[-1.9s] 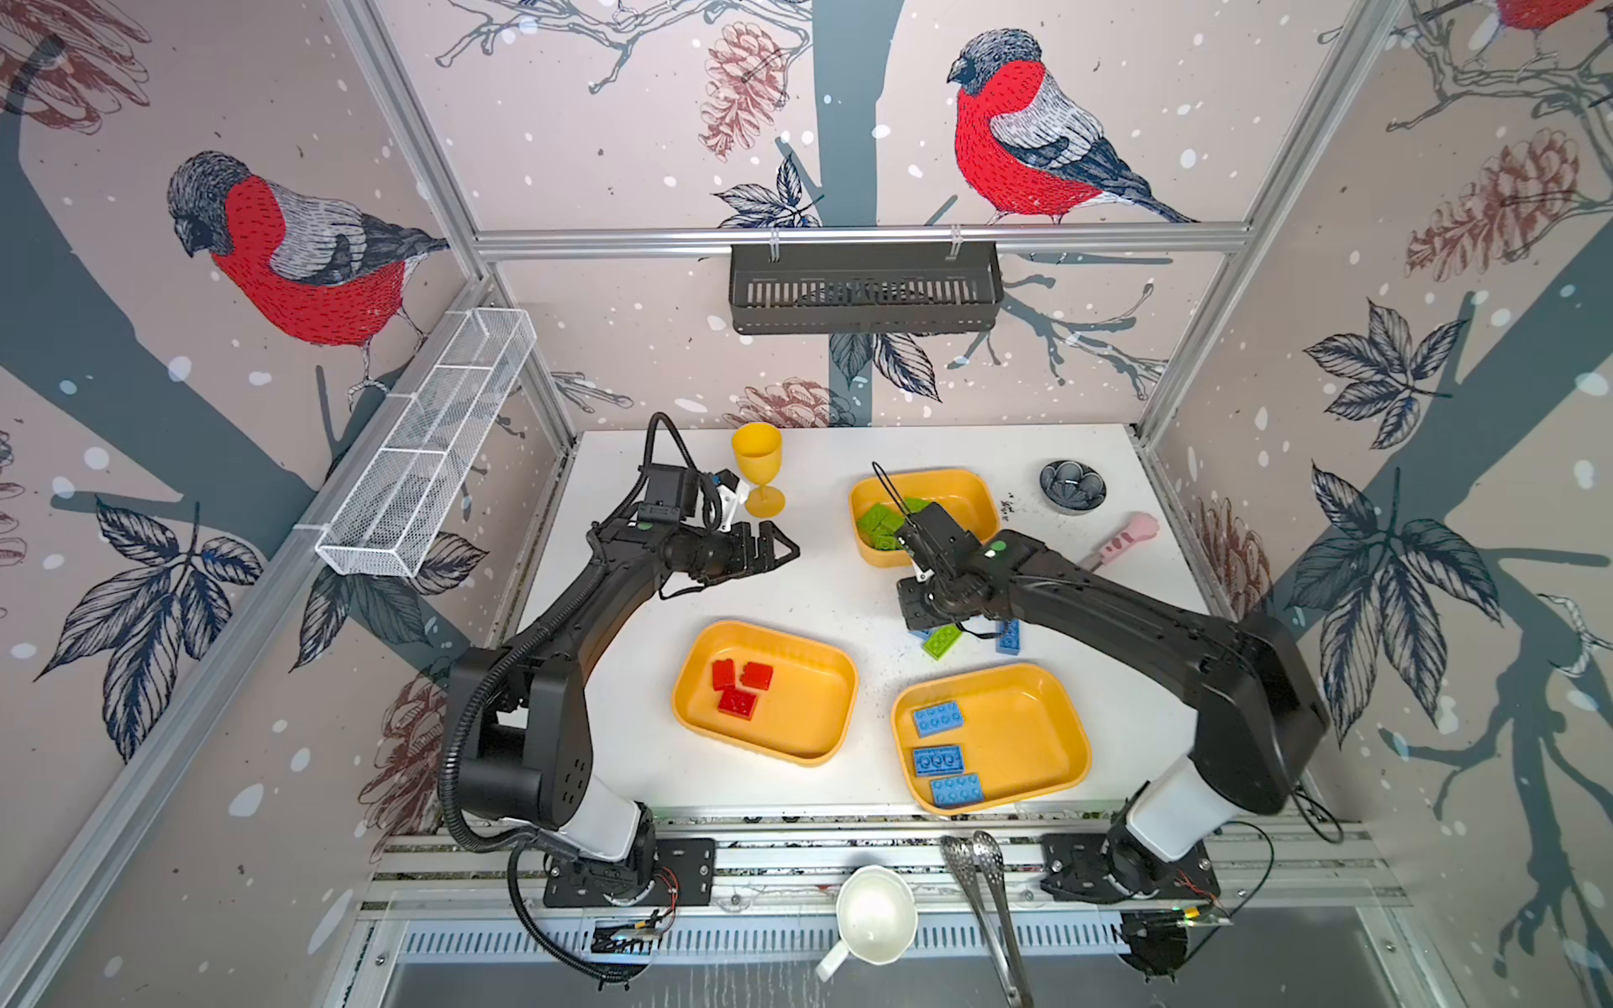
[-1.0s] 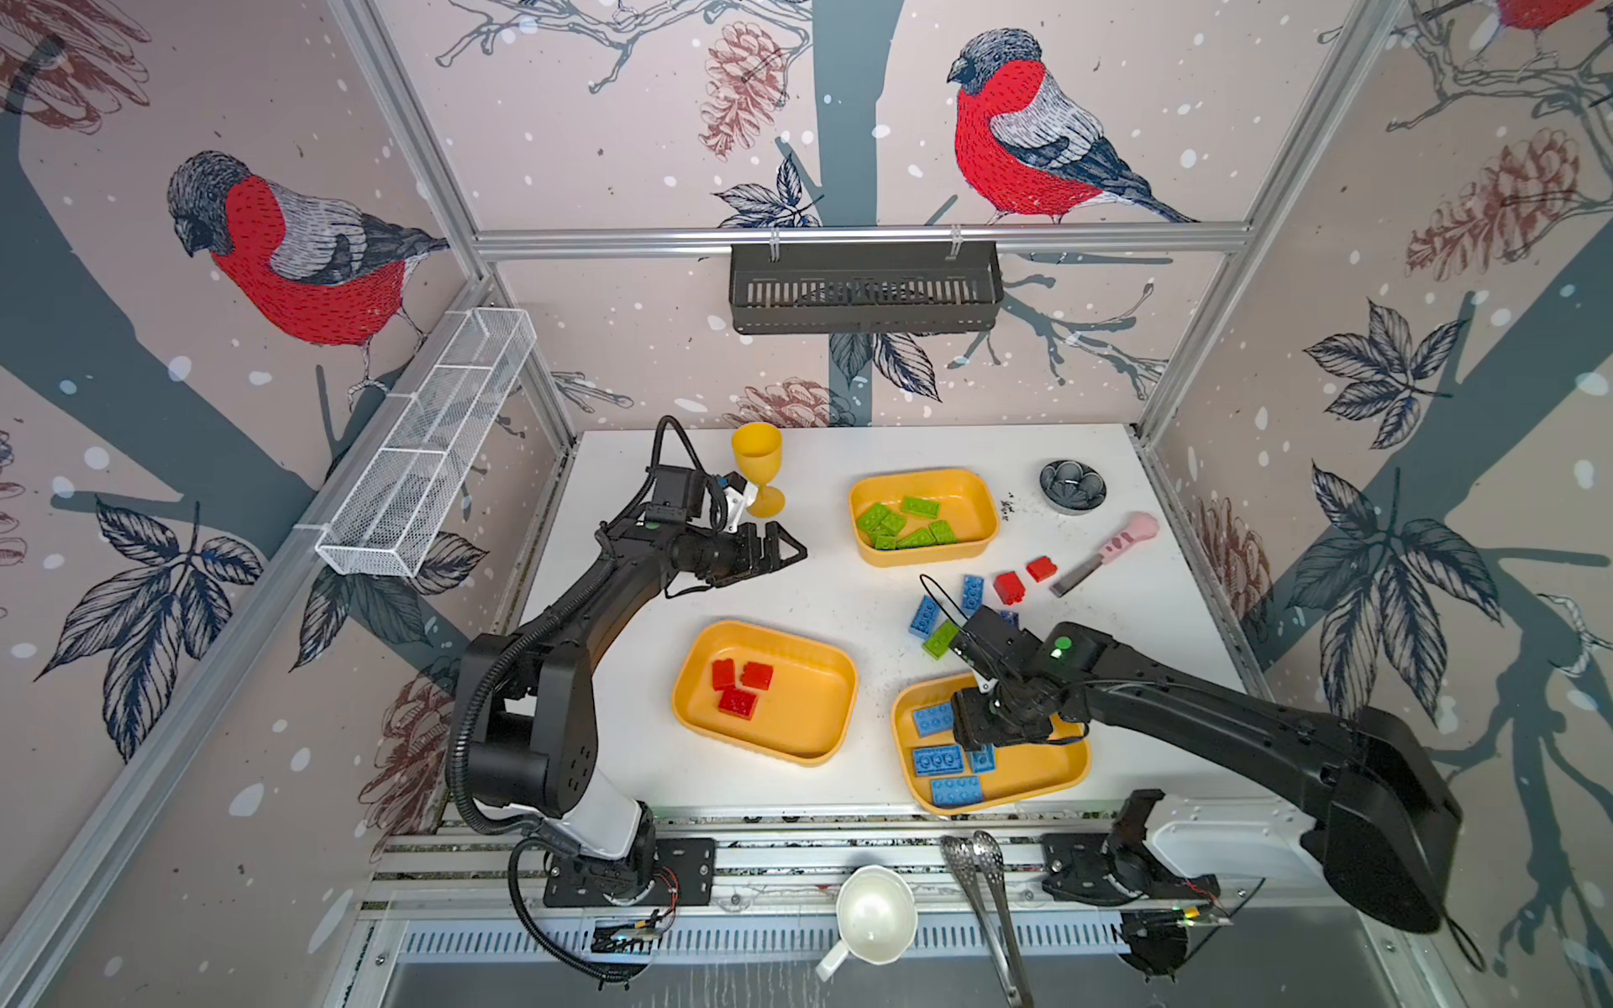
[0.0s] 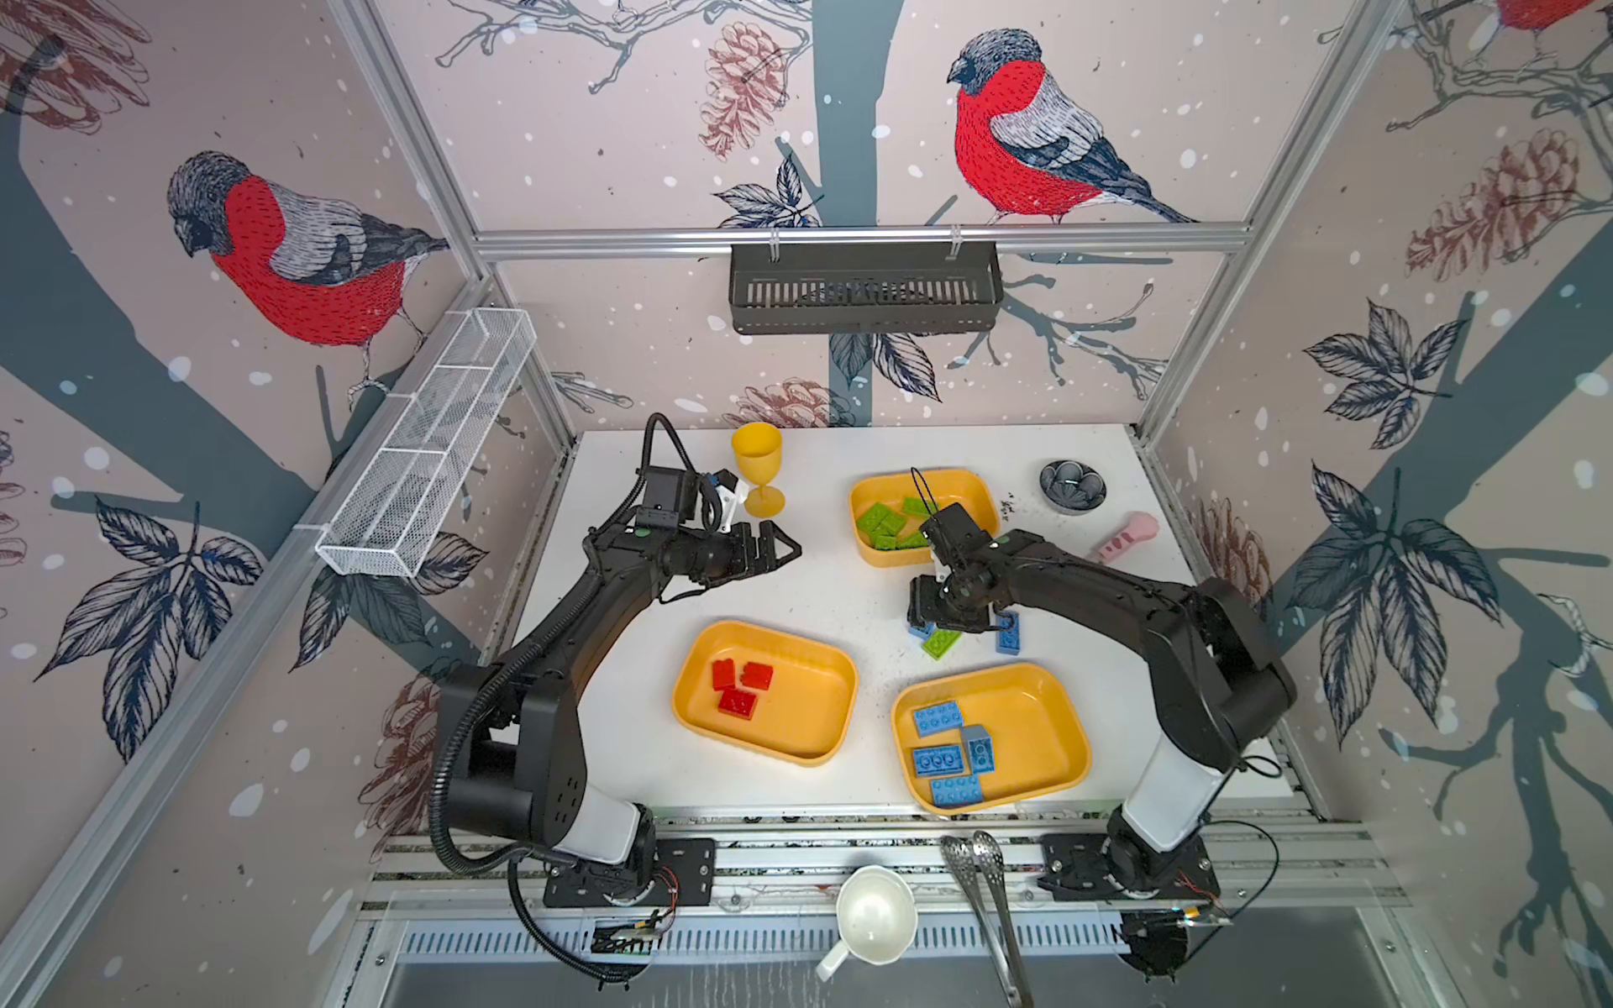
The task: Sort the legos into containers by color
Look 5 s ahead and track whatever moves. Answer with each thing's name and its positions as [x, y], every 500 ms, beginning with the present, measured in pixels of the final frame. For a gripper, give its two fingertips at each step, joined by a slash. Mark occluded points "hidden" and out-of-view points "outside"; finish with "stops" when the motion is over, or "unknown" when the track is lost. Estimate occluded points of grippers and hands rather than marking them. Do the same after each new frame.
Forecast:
blue lego brick: [925, 615] [923, 618] [918, 620] hidden [999, 701] stops
robot's right gripper: [909, 617]/[947, 622] [898, 615]/[930, 617] [900, 616]/[919, 614] [926, 611]/[946, 609] [983, 694]/[1004, 693] [982, 715]/[1007, 713] [948, 648]/[985, 650] [928, 641]/[971, 650] [913, 634]/[953, 642] [911, 646]/[942, 644] [921, 607]/[939, 606]

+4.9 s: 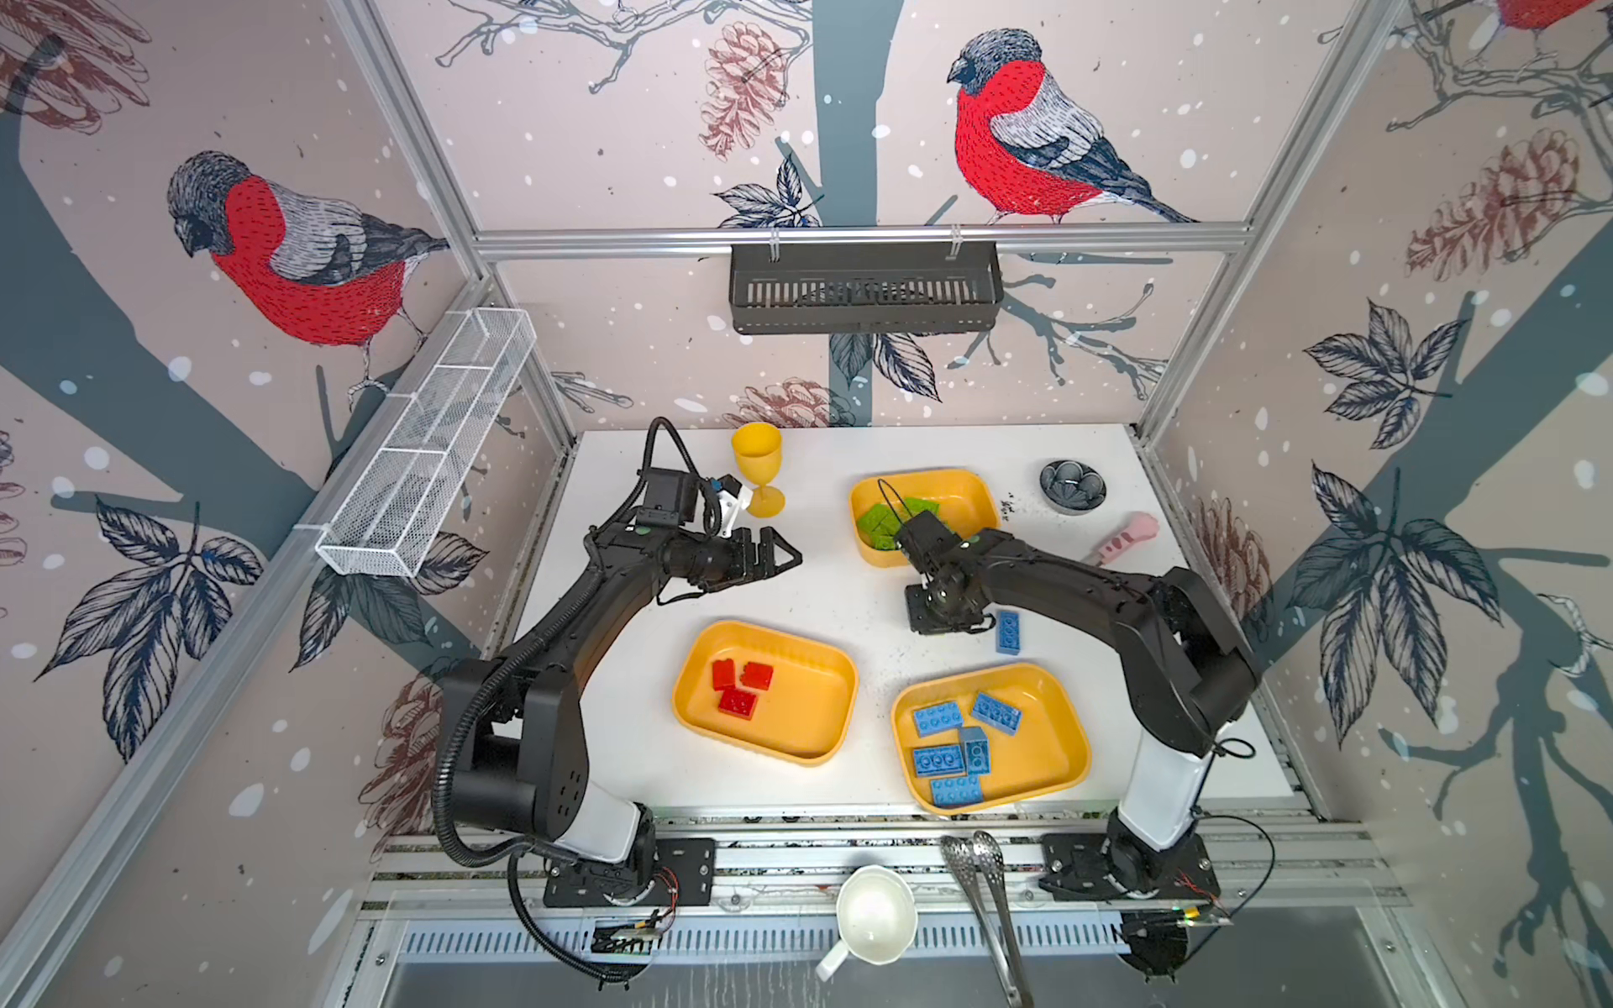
blue lego brick: hidden [970, 595] [970, 595] [970, 595] [970, 595] [971, 594] [972, 593] [984, 645] [1026, 733] [1026, 764] [1026, 764]
robot's right gripper: [922, 623]/[940, 622] [919, 517]/[937, 517] [900, 513]/[927, 514] [926, 524]/[964, 528] [951, 578]/[990, 587] [954, 591]/[983, 597] [962, 586]/[981, 590] [971, 635]/[993, 638] [1009, 720]/[1035, 726] [998, 658]/[1041, 672] [986, 615]/[1026, 624]

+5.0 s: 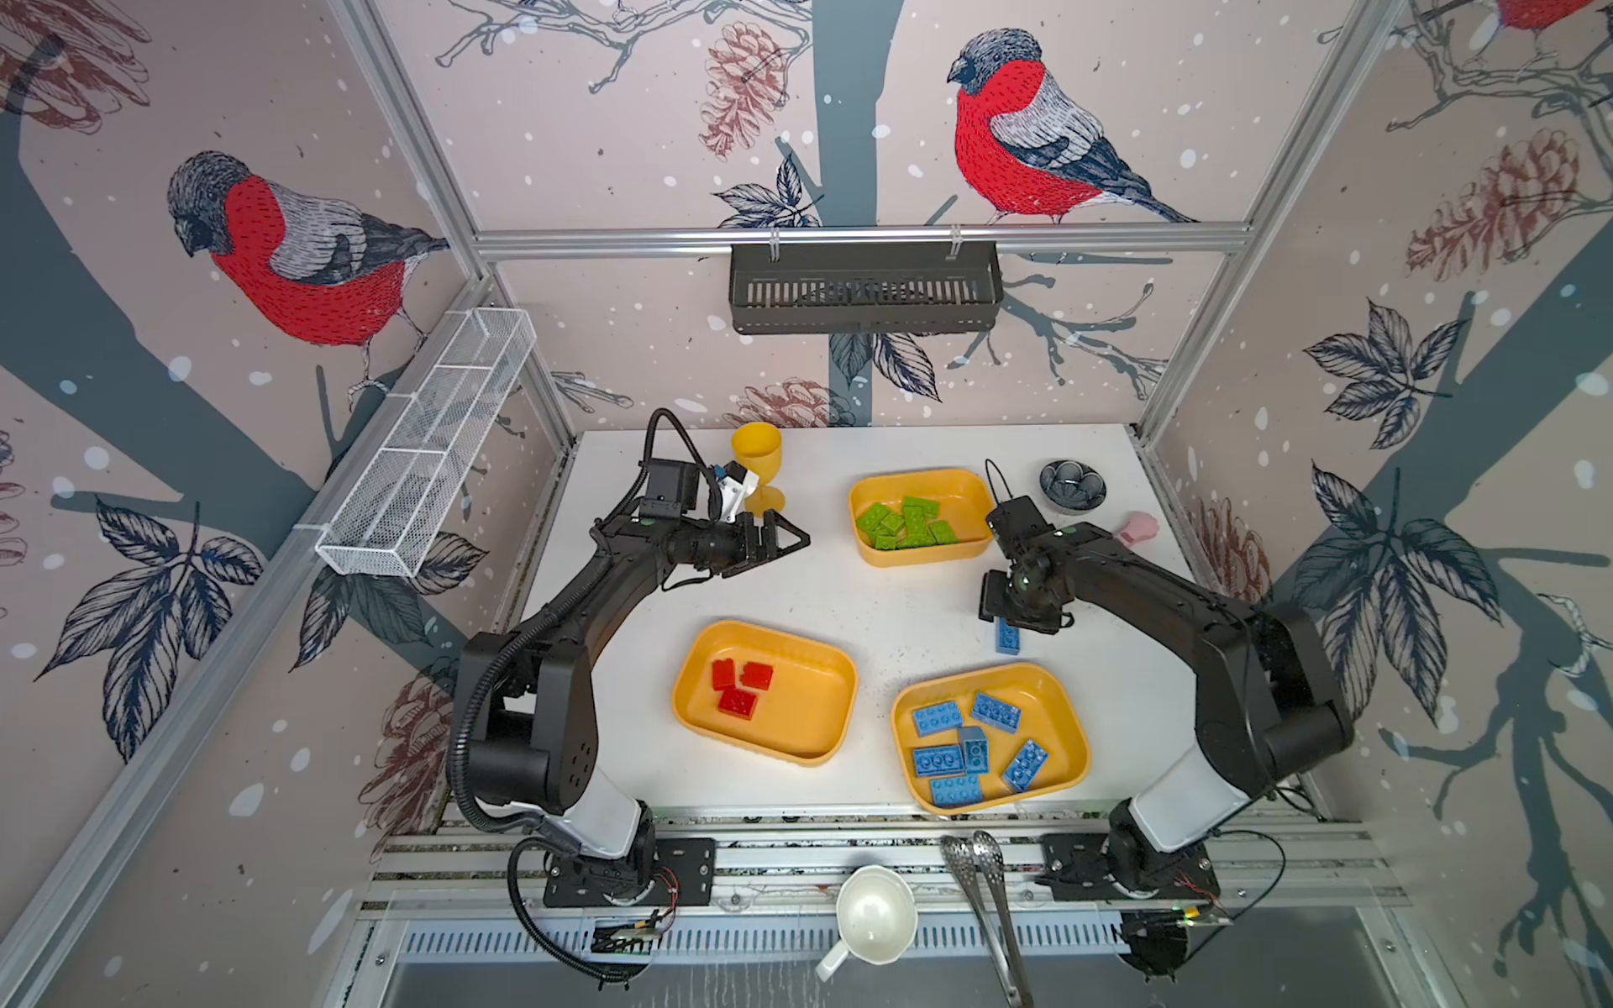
blue lego brick: [1008, 633] [1013, 649] [1018, 665] [1024, 714] [1006, 751] stops
red lego brick: hidden hidden hidden [1008, 587] [1008, 587] [1008, 587] [1010, 588] [1013, 590] [1016, 587] hidden [813, 645]
robot's left gripper: [773, 555]/[808, 541] [771, 555]/[807, 541] [781, 565]/[814, 551] [794, 569]/[825, 556] [793, 570]/[825, 558] [792, 568]/[823, 557] [790, 569]/[822, 557] [787, 570]/[820, 558] [785, 571]/[819, 559] [759, 572]/[795, 559] [730, 585]/[773, 569]
robot's right gripper: [986, 615]/[1026, 624] [998, 633]/[1018, 636] [990, 621]/[1010, 624] [1012, 711]/[1034, 715] [992, 711]/[1030, 721] [1007, 626]/[1050, 639] [1005, 583]/[1041, 583] [1002, 584]/[1028, 582] [1003, 581]/[1022, 580] [906, 589]/[924, 582] [804, 658]/[815, 641]

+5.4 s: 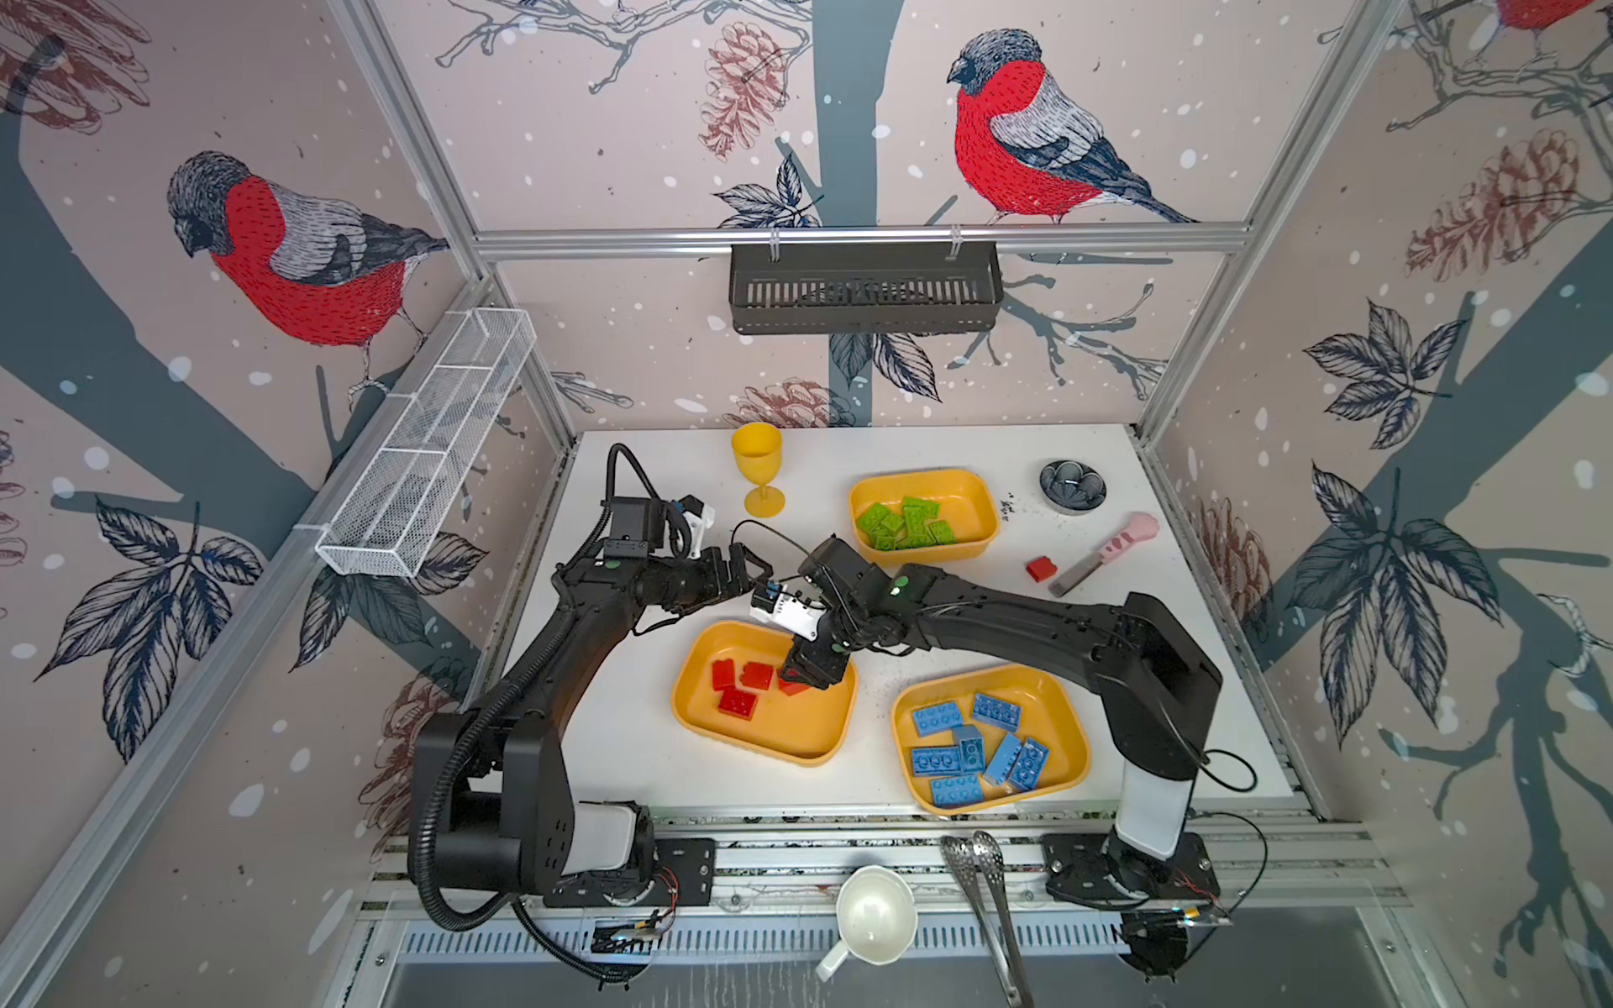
red lego brick: [1041, 567] hidden hidden [1040, 568] [1036, 568] [1031, 562] [1006, 563] [949, 572] [915, 577] hidden hidden
robot's right gripper: [783, 676]/[797, 641] [896, 580]/[923, 557] [1004, 569]/[1043, 569] [1018, 554]/[1048, 576] [1020, 555]/[1047, 578] [1018, 553]/[1038, 567] [1030, 557]/[1047, 566] [990, 546]/[1011, 550] [854, 644]/[868, 629] [790, 707]/[798, 682] [812, 652]/[830, 616]

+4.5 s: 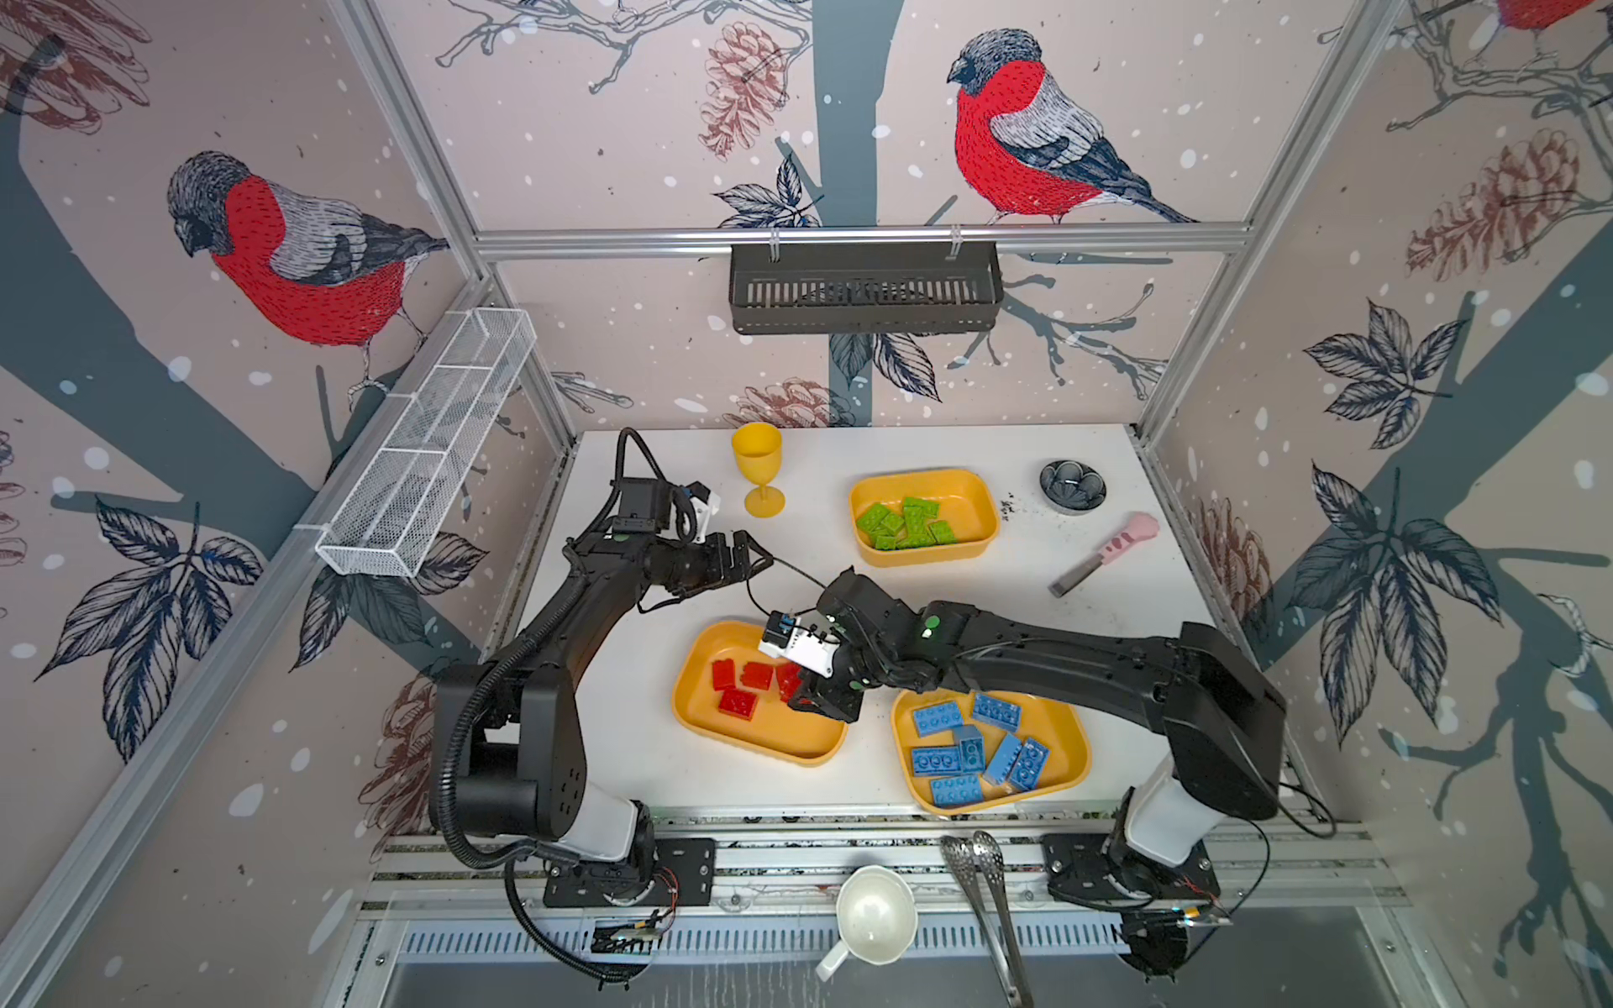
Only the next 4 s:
robot's left gripper: [727, 574]/[771, 560] [725, 582]/[769, 567] [659, 567]/[717, 561] [621, 589]/[680, 582] [619, 574]/[679, 567] stops
robot's right gripper: [790, 707]/[798, 682] [812, 652]/[830, 616] [965, 547]/[1020, 528] [1046, 547]/[1107, 550] [1055, 531]/[1118, 533] [1046, 570]/[1108, 572] [1052, 564]/[1114, 566] stops

